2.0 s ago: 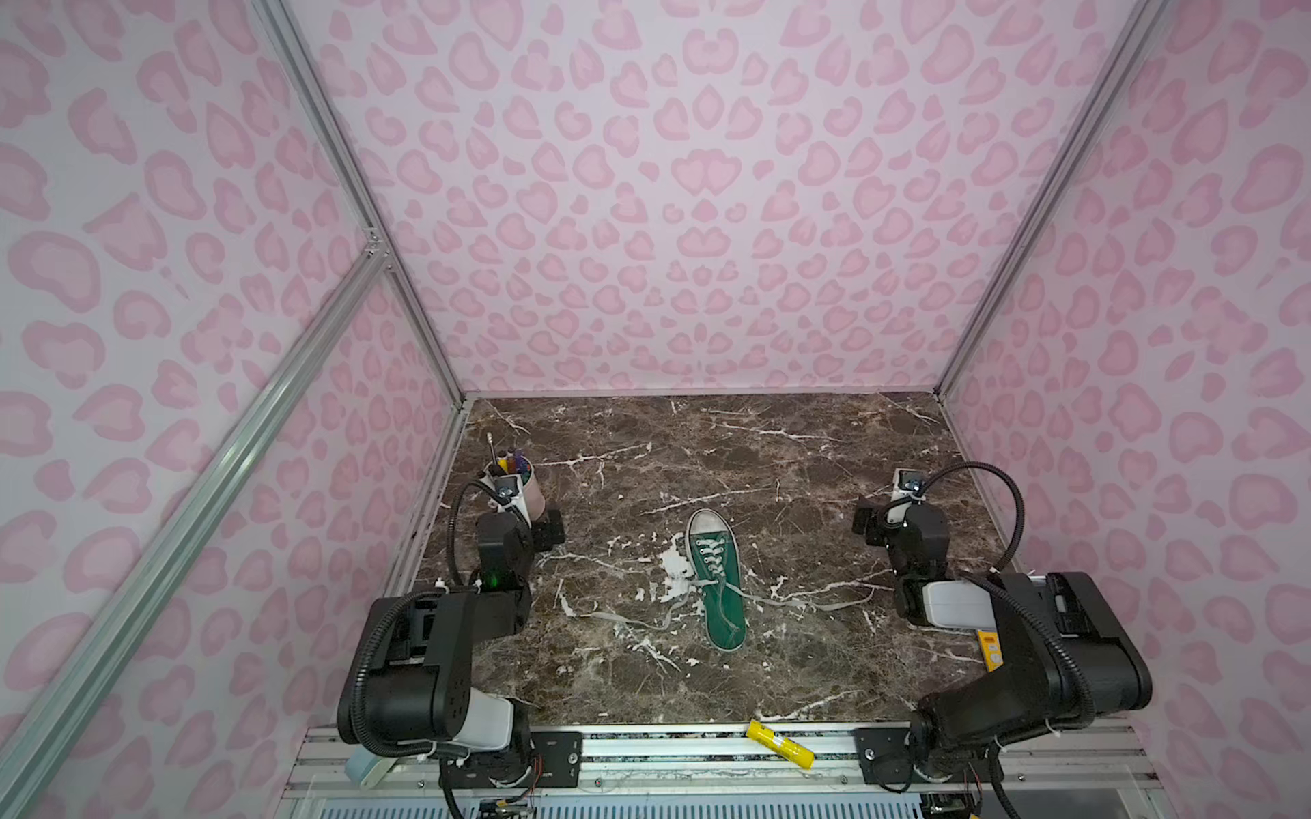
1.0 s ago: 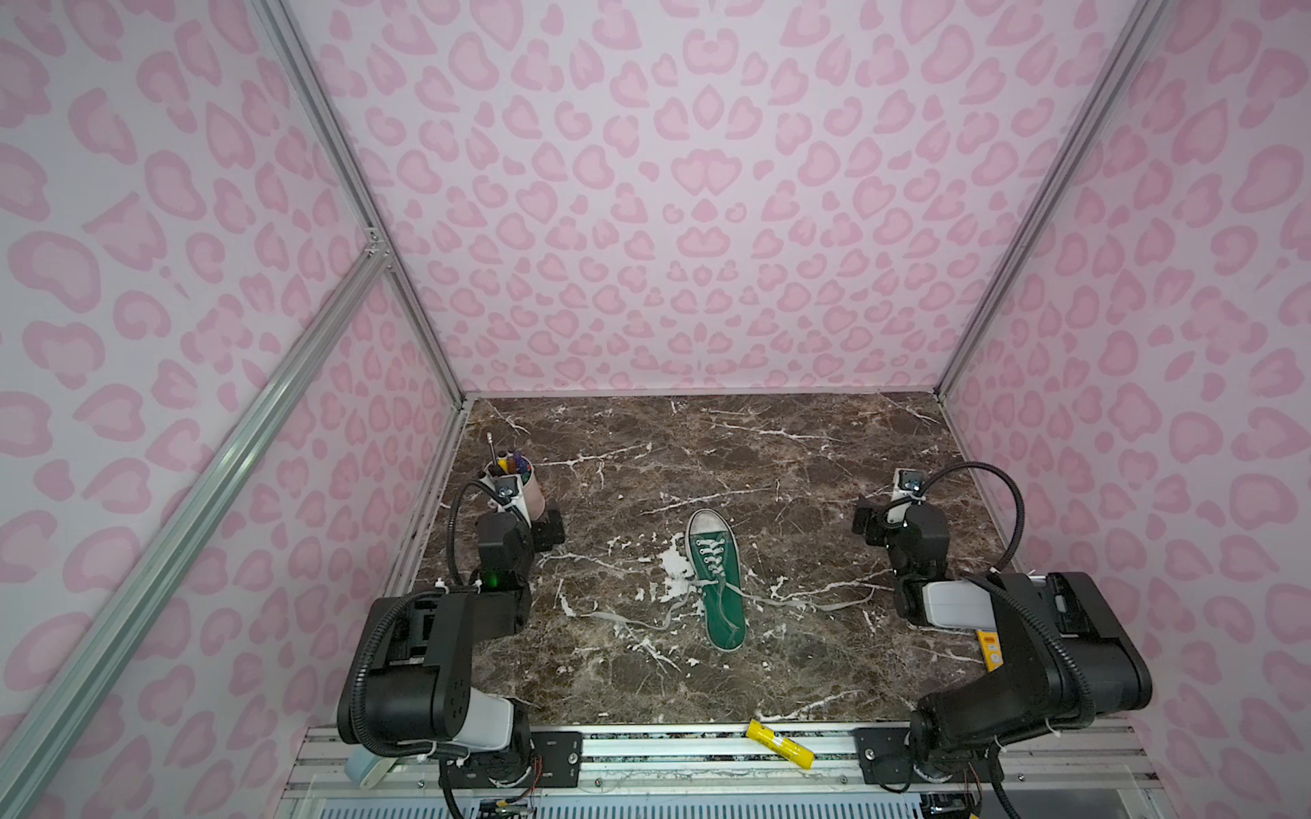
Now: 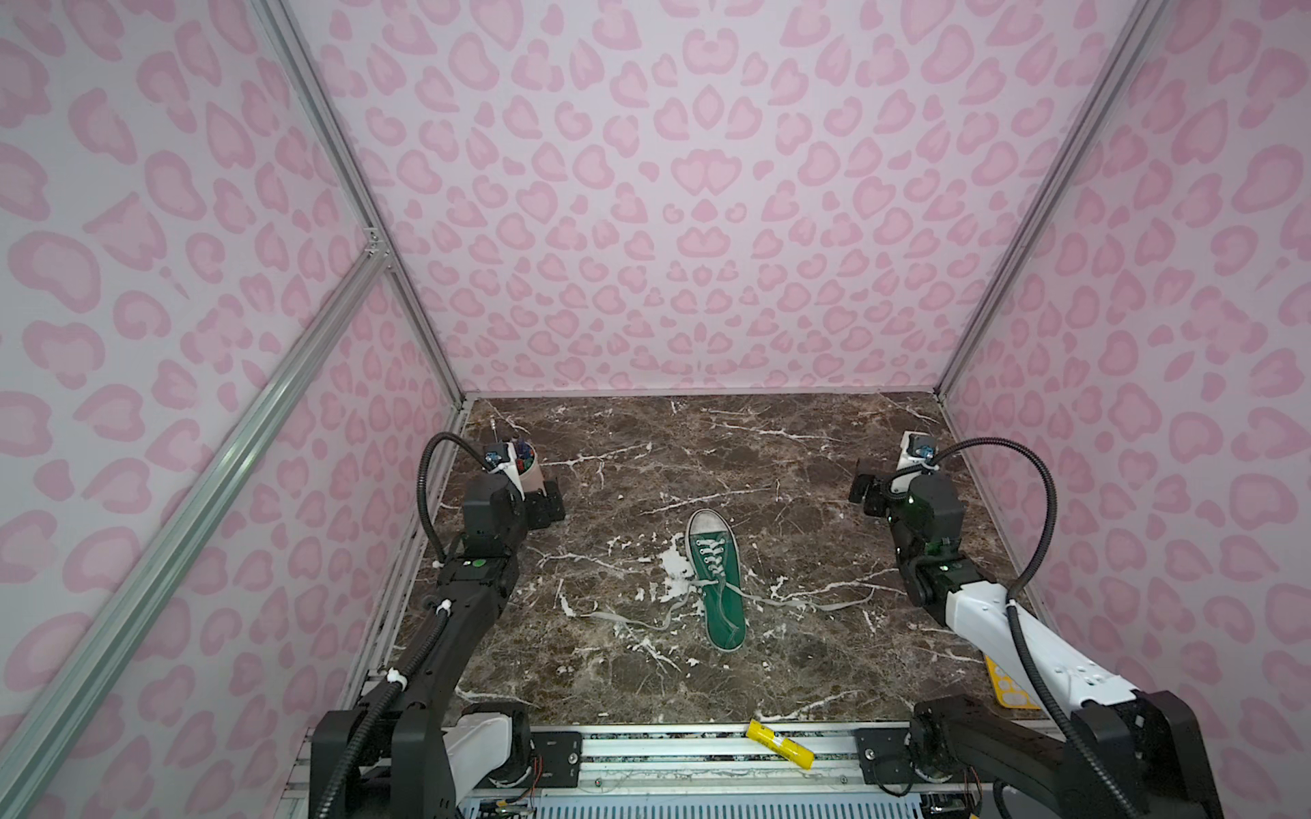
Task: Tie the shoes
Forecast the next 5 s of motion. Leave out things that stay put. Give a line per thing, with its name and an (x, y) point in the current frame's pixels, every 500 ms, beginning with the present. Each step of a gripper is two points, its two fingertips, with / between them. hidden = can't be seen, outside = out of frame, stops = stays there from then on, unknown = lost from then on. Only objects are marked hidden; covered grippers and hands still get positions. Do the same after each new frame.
robot's left gripper: (502, 487)/(552, 478) (531, 555)/(574, 537) (554, 607)/(583, 591) (572, 615)/(594, 603) (592, 609)/(605, 603) (598, 602)/(611, 598) (599, 613)/(619, 605) (618, 608)/(618, 608) (610, 581)/(610, 581) (608, 569)/(608, 569) (600, 552)/(600, 552)
robot's right gripper: (861, 461)/(916, 467) (841, 549)/(891, 568) (851, 600)/(883, 616) (873, 589)/(900, 604) (871, 590)/(896, 603) (872, 591)/(900, 605) (871, 592)/(900, 605) (870, 596)/(898, 609) (858, 600)/(880, 608) (859, 597)/(869, 600) (857, 573)/(857, 573)

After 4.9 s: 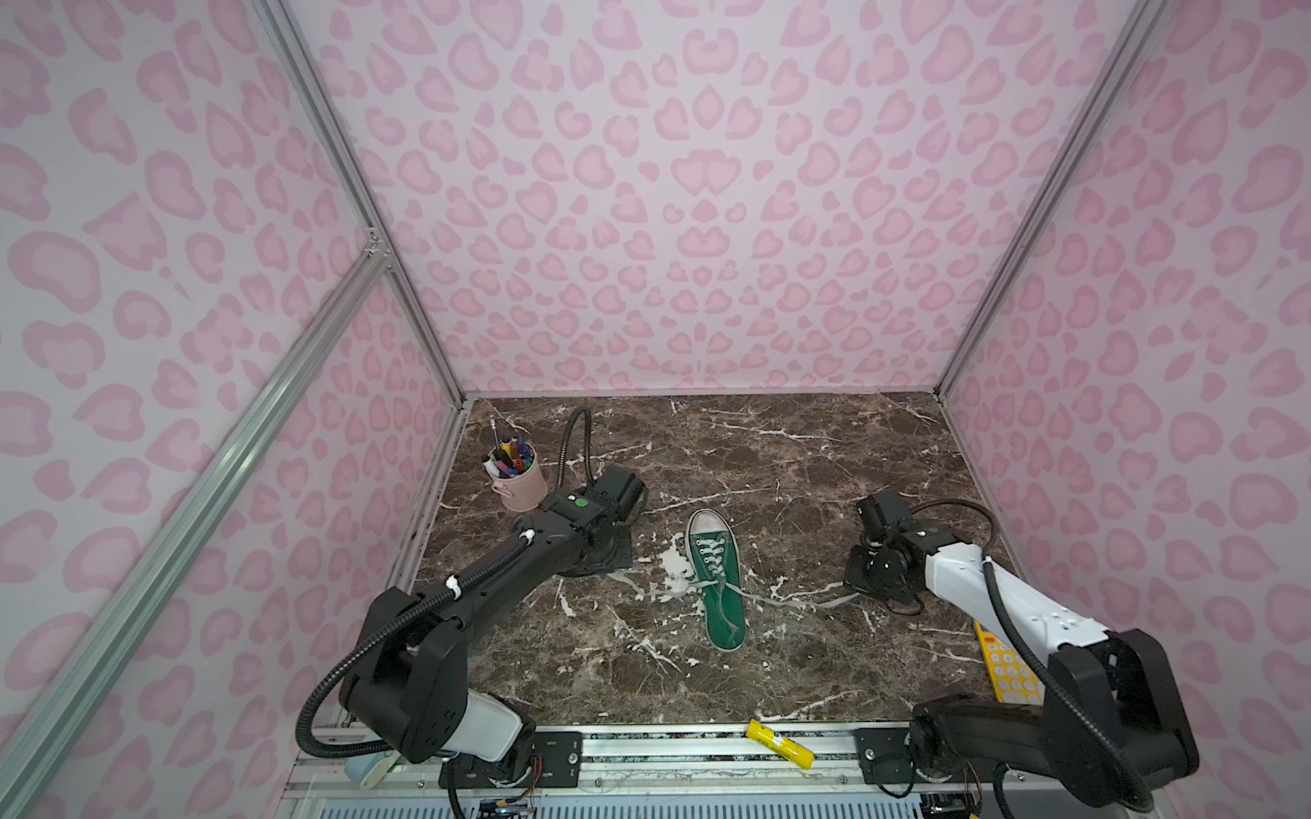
white shoelace: (719, 577) (709, 571) (692, 567) (680, 565) (681, 565) (692, 565) (715, 557) (731, 566) stops
robot's left gripper: (602, 557)/(602, 557) (581, 556)/(581, 556) (574, 576)/(574, 576) (580, 594)/(580, 594) (587, 579)/(587, 579) (617, 513)/(617, 513) (773, 473)/(773, 473) (841, 542)/(841, 542) (844, 552)/(872, 565) (762, 495)/(792, 503) (670, 534)/(699, 538)
robot's right gripper: (862, 585)/(862, 585) (803, 519)/(803, 519) (698, 500)/(698, 500) (605, 509)/(605, 509) (594, 523)/(608, 523) (695, 469)/(716, 477) (885, 486)/(908, 503) (929, 495)/(954, 515) (922, 504)/(947, 523) (842, 528)/(869, 531) (819, 587)/(835, 584)

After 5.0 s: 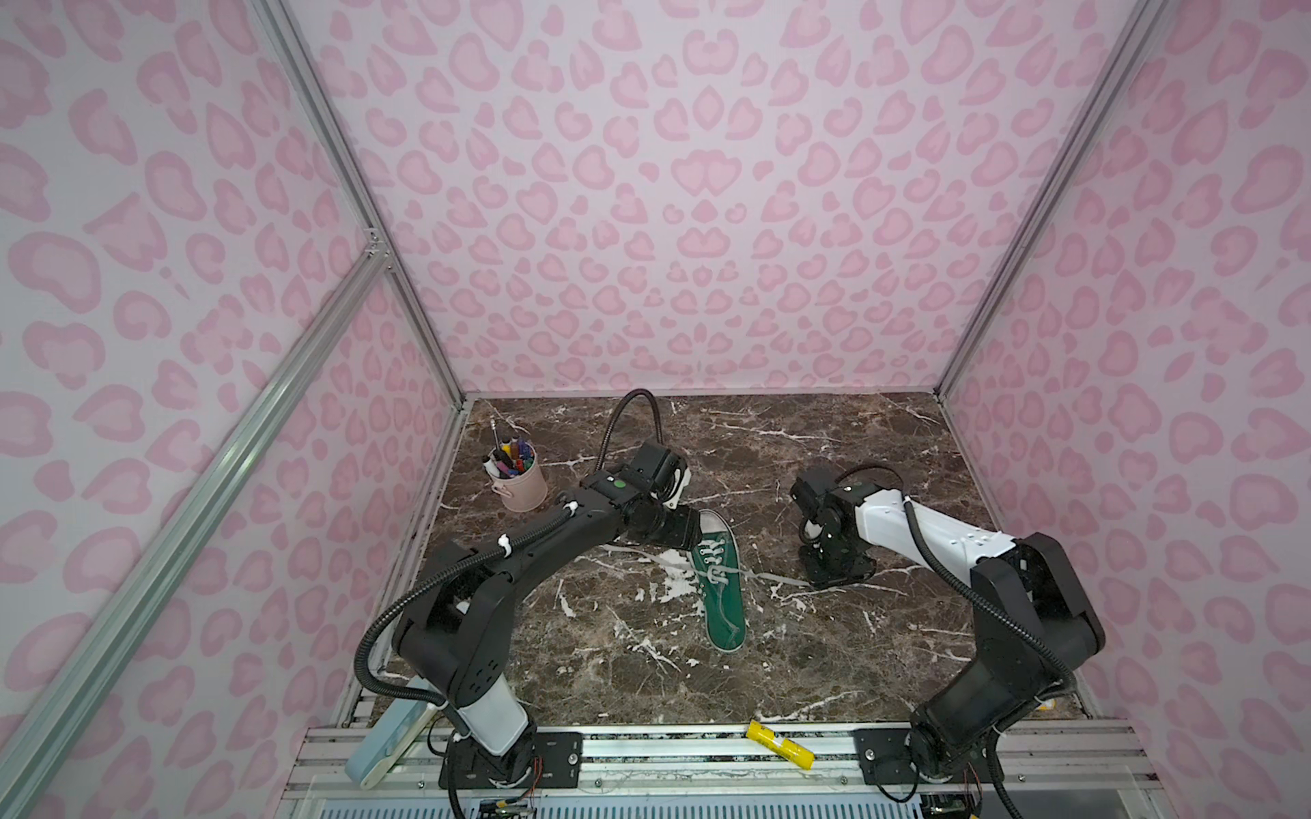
robot's left gripper: (672, 531)/(701, 535) (663, 543)/(691, 547) (661, 546)/(688, 550) (667, 559)/(689, 562) (670, 576)/(691, 578) (680, 587)/(701, 589) (682, 585)/(703, 586) (687, 589)/(709, 590) stops
robot's right gripper: (818, 586)/(835, 583) (815, 589)/(828, 585) (817, 591)/(832, 583) (815, 592)/(815, 592) (778, 559)/(778, 559) (750, 544)/(750, 544) (744, 544)/(745, 544) (737, 553)/(737, 553) (731, 552)/(731, 552) stops

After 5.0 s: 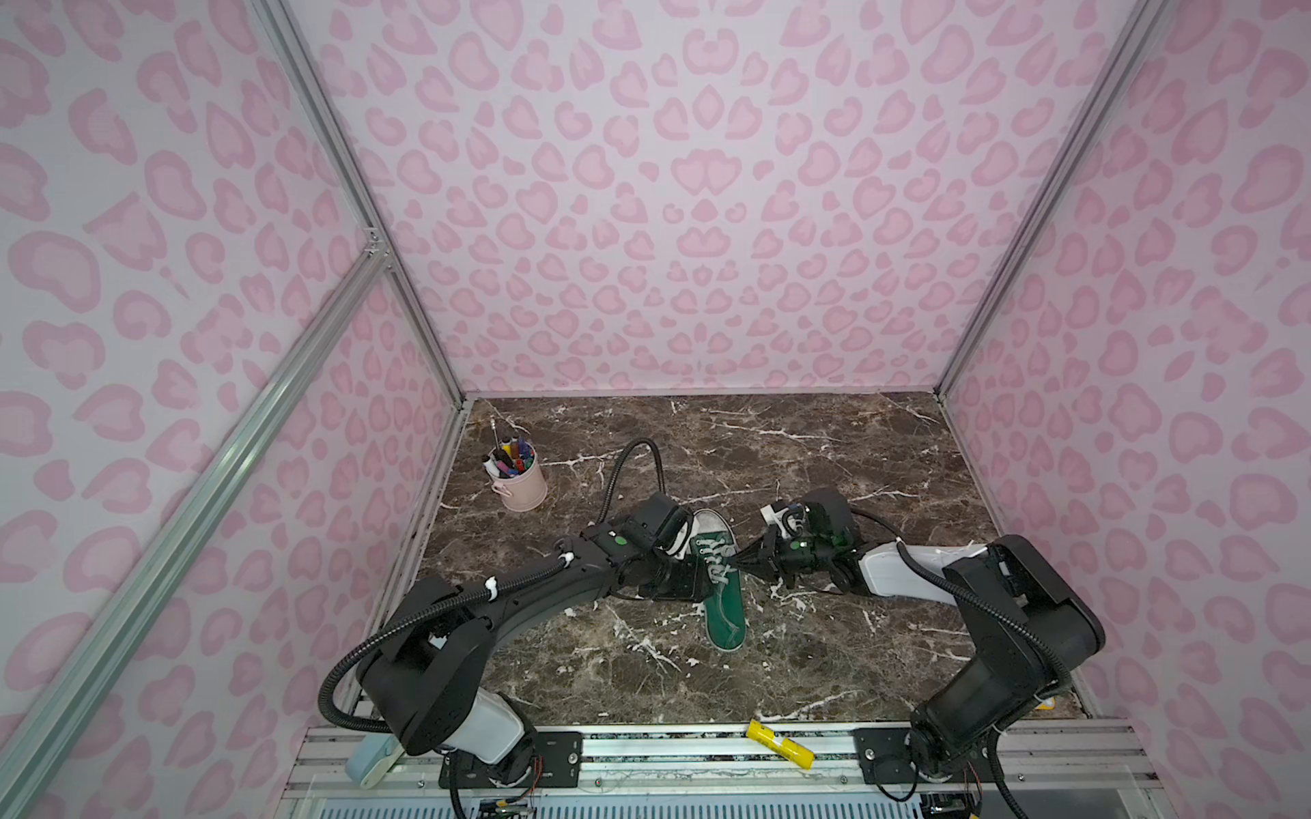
robot's left gripper: (692, 589)/(713, 590) (692, 590)/(713, 591) (692, 590)/(713, 591) (692, 591)/(713, 592) (696, 591)/(717, 592) (708, 588)/(729, 588) (716, 586)/(731, 587) stops

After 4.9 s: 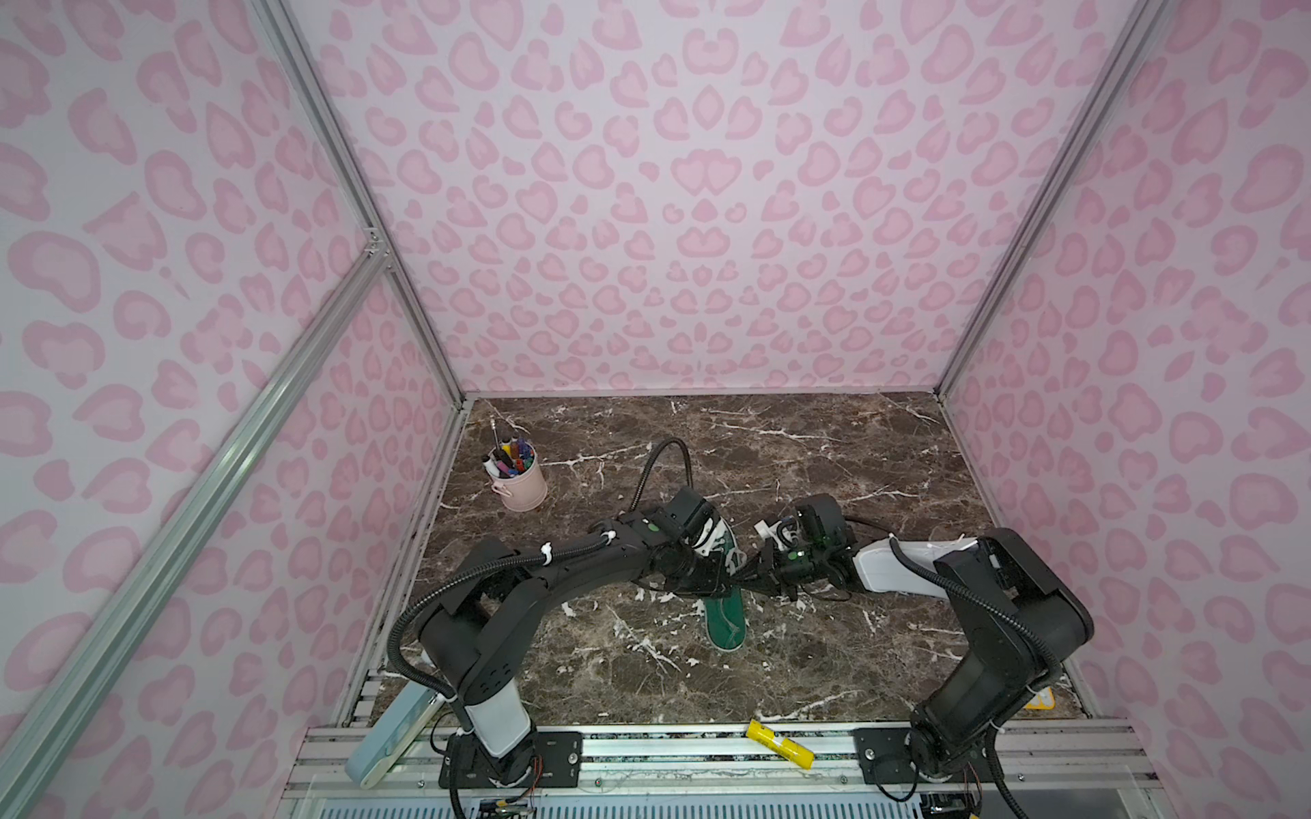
robot's left gripper: (723, 592)/(731, 592) (726, 592)/(726, 592) (718, 594)/(718, 594) (711, 517)/(711, 517) (728, 490)/(728, 490) (726, 494)/(726, 494) (716, 500)/(724, 501) (647, 534)/(669, 534) (644, 555)/(666, 557) (651, 563)/(669, 566) (659, 562)/(660, 562)
robot's right gripper: (730, 582)/(730, 582) (730, 581)/(730, 581) (741, 563)/(745, 569) (764, 537)/(772, 539) (751, 521)/(761, 516) (718, 514)/(723, 511) (719, 513)/(719, 512) (745, 516)/(745, 516) stops

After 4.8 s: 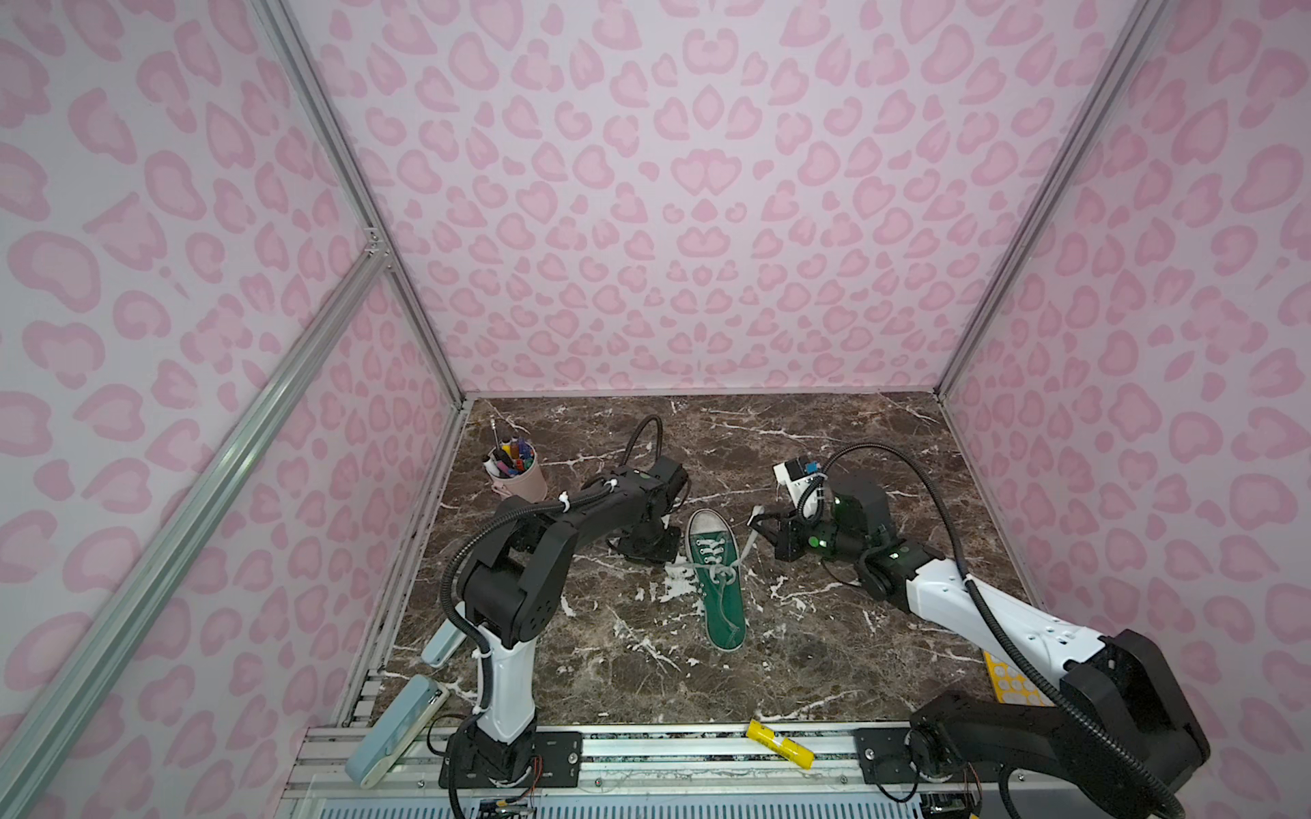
robot's left gripper: (654, 562)/(662, 564) (658, 554)/(666, 555) (653, 555)/(672, 557) (658, 556)/(660, 556) (640, 548)/(640, 548) (614, 559)/(614, 559) (604, 570)/(604, 570) (593, 547)/(593, 547) (600, 549)/(600, 549) (612, 552)/(612, 552) (627, 572)/(627, 572)
robot's right gripper: (751, 520)/(751, 520) (751, 521)/(751, 521) (752, 522)/(752, 522) (753, 522)/(753, 522) (800, 516)/(800, 516) (872, 539)/(872, 539) (875, 553)/(875, 553) (861, 553)/(861, 553) (867, 563)/(867, 563) (818, 523)/(819, 523) (712, 494)/(713, 493)

